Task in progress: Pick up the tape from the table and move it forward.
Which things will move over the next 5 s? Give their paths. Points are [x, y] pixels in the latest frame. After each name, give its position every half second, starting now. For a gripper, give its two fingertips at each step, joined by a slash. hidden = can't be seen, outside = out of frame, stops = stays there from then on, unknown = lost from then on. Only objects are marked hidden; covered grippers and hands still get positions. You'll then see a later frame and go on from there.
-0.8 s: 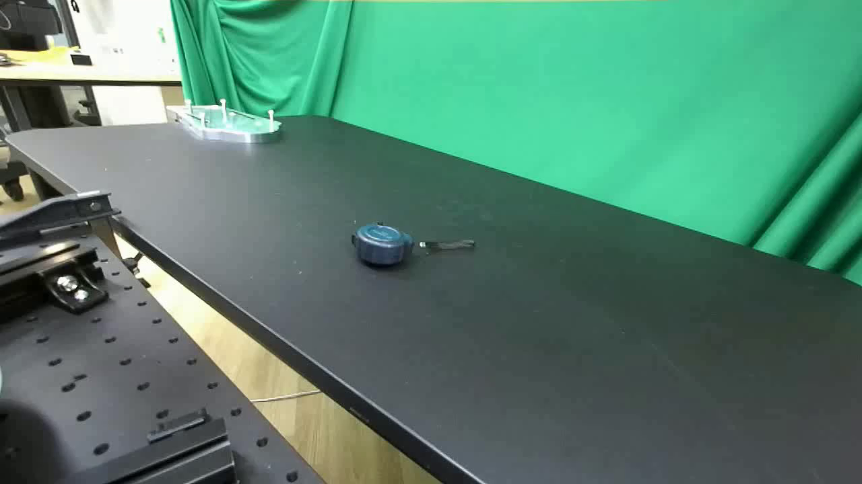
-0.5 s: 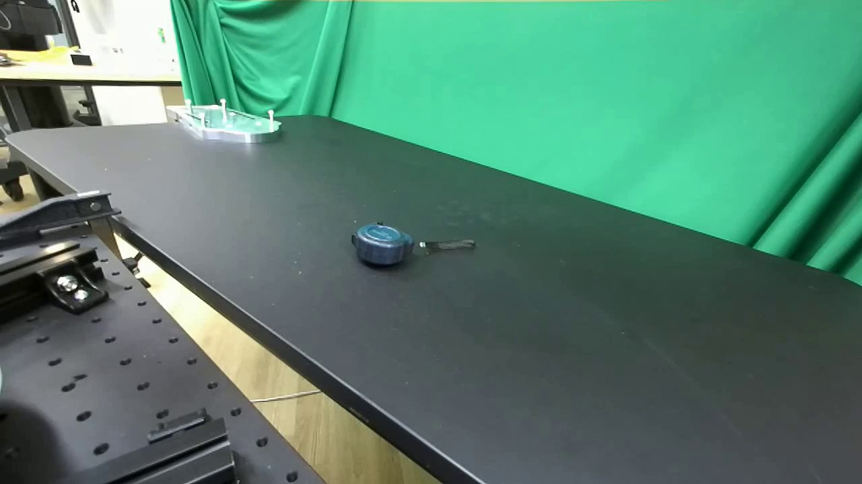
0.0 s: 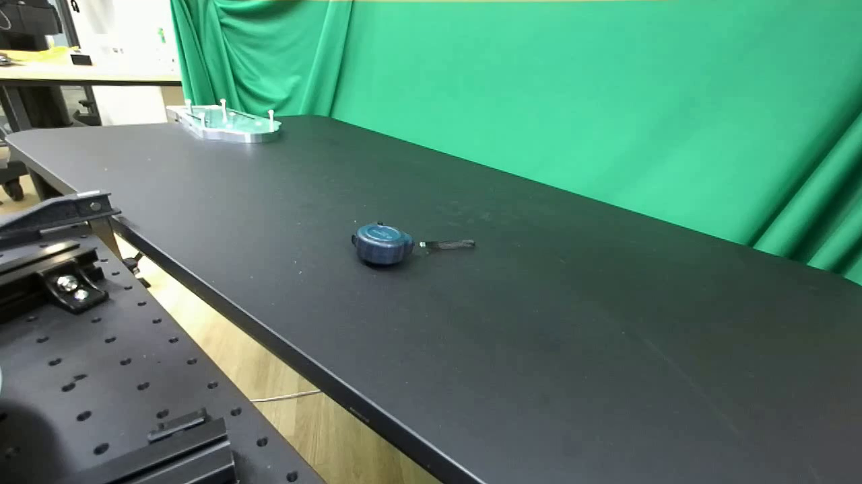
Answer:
blue tape measure: [382, 245] [382, 245] [382, 245] [382, 245] [383, 245] [386, 246] [397, 239] [423, 212] [442, 201] [446, 209] [449, 214]
gripper: outside [651, 54]/[548, 52] [522, 141]/[445, 131] [430, 201]/[367, 180] [419, 242]/[357, 220] [421, 263]/[365, 244] [415, 259]/[371, 245] [448, 222]/[405, 213] [469, 211]/[429, 203] [468, 221]/[429, 213] [475, 218]/[424, 208]

